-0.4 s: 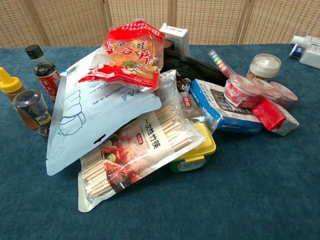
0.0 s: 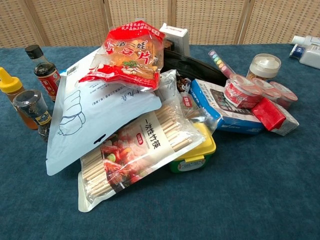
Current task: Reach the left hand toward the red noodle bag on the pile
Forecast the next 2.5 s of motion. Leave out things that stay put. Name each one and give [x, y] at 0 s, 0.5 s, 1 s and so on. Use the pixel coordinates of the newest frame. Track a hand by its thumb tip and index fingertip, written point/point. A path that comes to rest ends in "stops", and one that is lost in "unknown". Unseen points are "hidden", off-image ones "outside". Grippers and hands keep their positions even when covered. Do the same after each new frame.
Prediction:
red noodle bag: [129, 58] [129, 58] [129, 58] [138, 56] [145, 46] [134, 14]
pale blue plastic pouch: [95, 106] [95, 106] [95, 106] [96, 105] [96, 103] [93, 100]
five-fingered robot hand: outside [31, 72]/[67, 10] [64, 67]/[110, 19] [96, 71]/[157, 37] [126, 57]/[160, 38] [129, 24]/[154, 2]

